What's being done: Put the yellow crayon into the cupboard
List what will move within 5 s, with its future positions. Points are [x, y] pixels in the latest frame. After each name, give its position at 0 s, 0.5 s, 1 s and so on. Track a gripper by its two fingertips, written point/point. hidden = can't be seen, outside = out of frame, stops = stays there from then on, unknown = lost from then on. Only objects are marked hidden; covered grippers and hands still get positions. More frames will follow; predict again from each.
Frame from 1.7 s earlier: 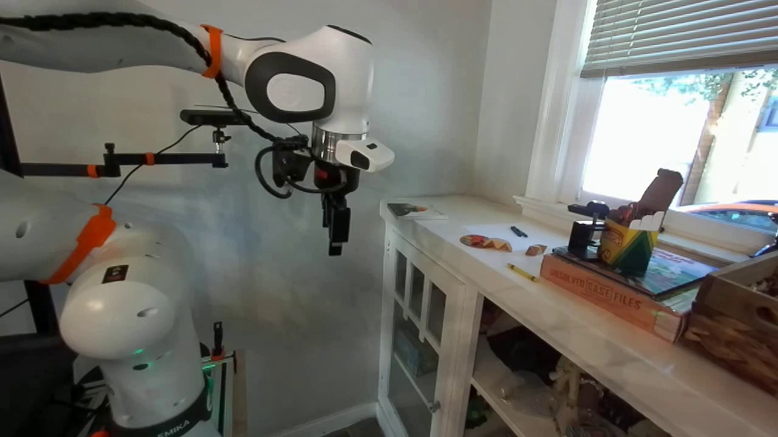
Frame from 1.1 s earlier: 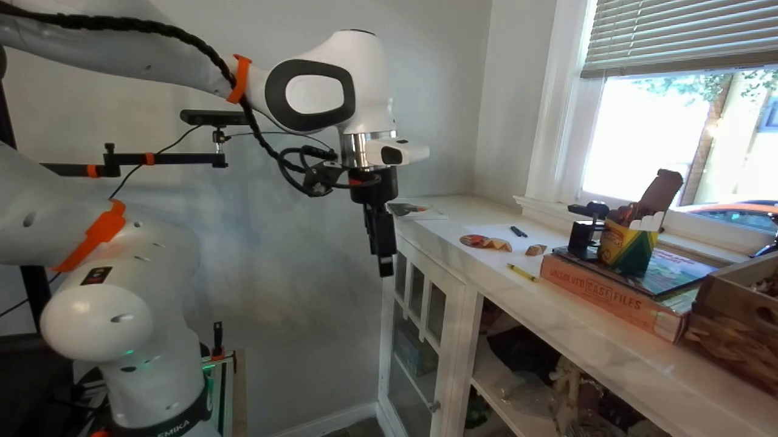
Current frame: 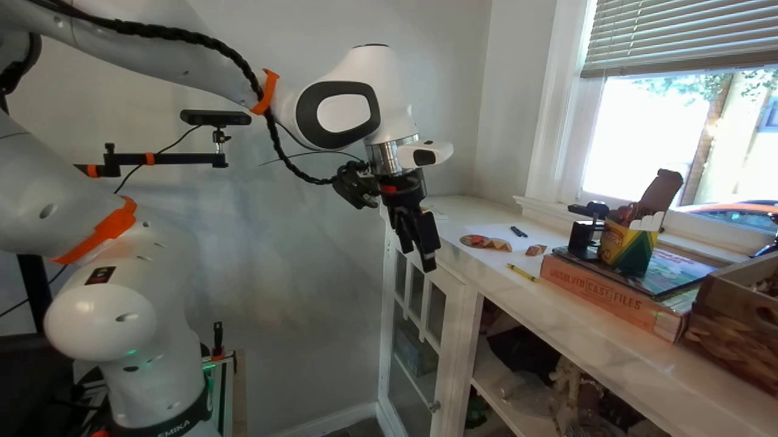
gripper: [431, 271]/[410, 254] [461, 270]/[434, 253] [487, 276]/[460, 257] [502, 273]/[478, 253] [499, 269]/[475, 249] [499, 269]/[475, 249] [499, 269]/[475, 249] [505, 272]/[483, 252] [513, 280]/[497, 259] [526, 278]/[511, 258] [530, 276]/[516, 257]

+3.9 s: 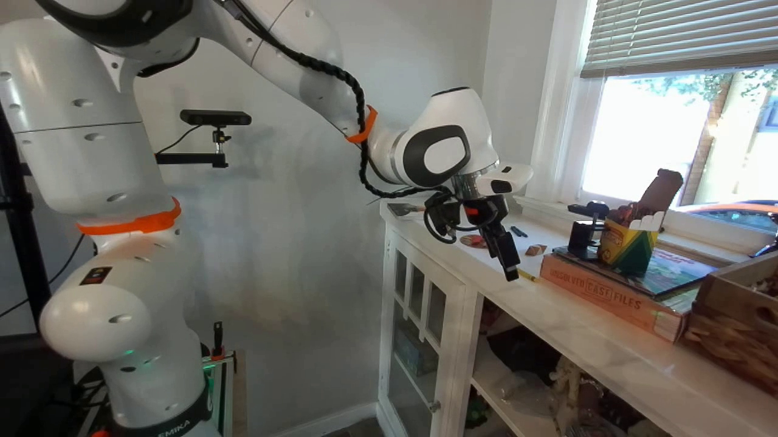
yellow crayon: [523, 272] [523, 272] [523, 272] [523, 272] [521, 271] [518, 271] [507, 274] [496, 277] [483, 297] [469, 320] [462, 343]
gripper: [513, 279]/[496, 258] [524, 278]/[509, 258] [530, 276]/[516, 257] [533, 277]/[519, 258] [533, 282]/[522, 265] [535, 278]/[531, 273] [535, 279]/[534, 276] [519, 284]/[518, 282] [498, 299]/[497, 297] [486, 319]/[484, 316] [480, 350]/[479, 347]

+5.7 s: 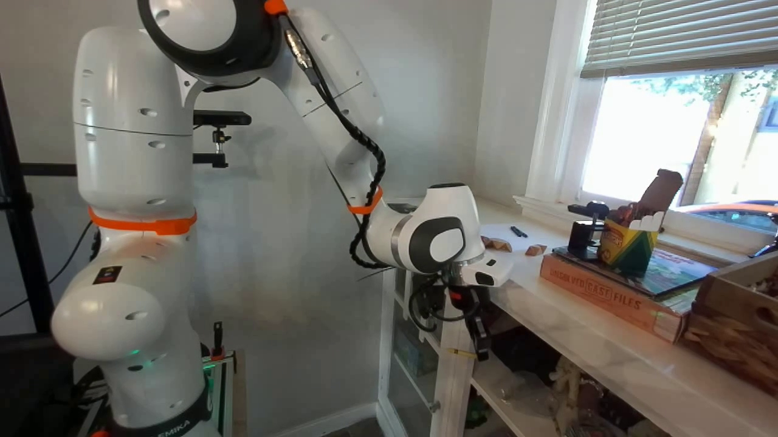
yellow crayon: [463, 353] [473, 368] [487, 392] [506, 406] [490, 408] hidden hidden hidden hidden hidden hidden
gripper: [483, 358]/[482, 355] [492, 370]/[490, 367] [503, 395]/[500, 391] [525, 409]/[523, 405] [513, 407]/[512, 403] [512, 390]/[511, 385] [514, 398]/[513, 394] [517, 410]/[515, 405] [528, 411]/[527, 406] [529, 411]/[528, 406] [539, 404]/[537, 399]

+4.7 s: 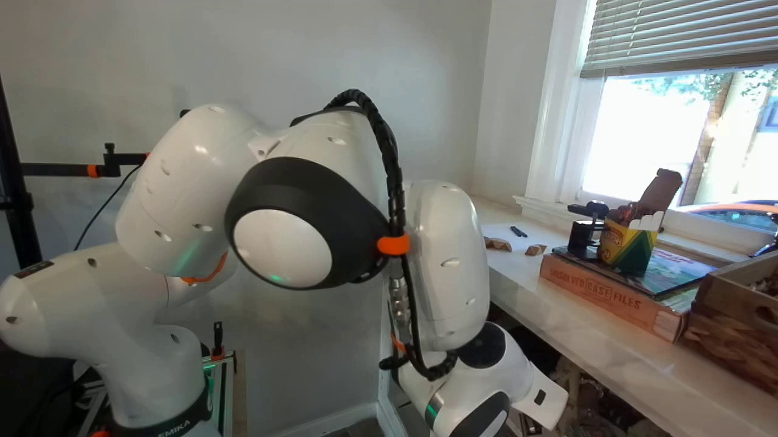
gripper: [531, 409]/[530, 404] [539, 403]/[537, 398] [541, 406]/[539, 401] [549, 408]/[547, 403] [555, 401]/[553, 397] [557, 400]/[554, 396] [557, 395]/[555, 391] [554, 394]/[552, 390] [555, 395]/[553, 391] [559, 400]/[550, 383] [566, 405]/[545, 369]

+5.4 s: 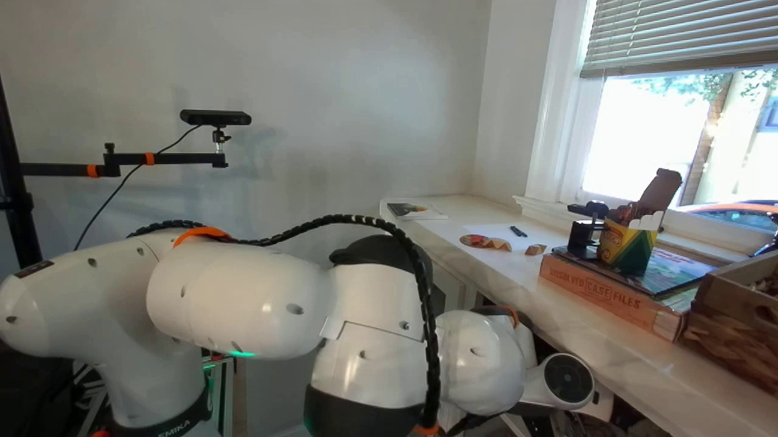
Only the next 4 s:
gripper: [566, 410]/[544, 373] [558, 408]/[536, 372] [556, 416]/[531, 381] [554, 431]/[528, 396] [530, 435]/[508, 400] outside/[472, 403] [481, 415]/[465, 382] [485, 377]/[467, 347] [492, 344]/[470, 314]

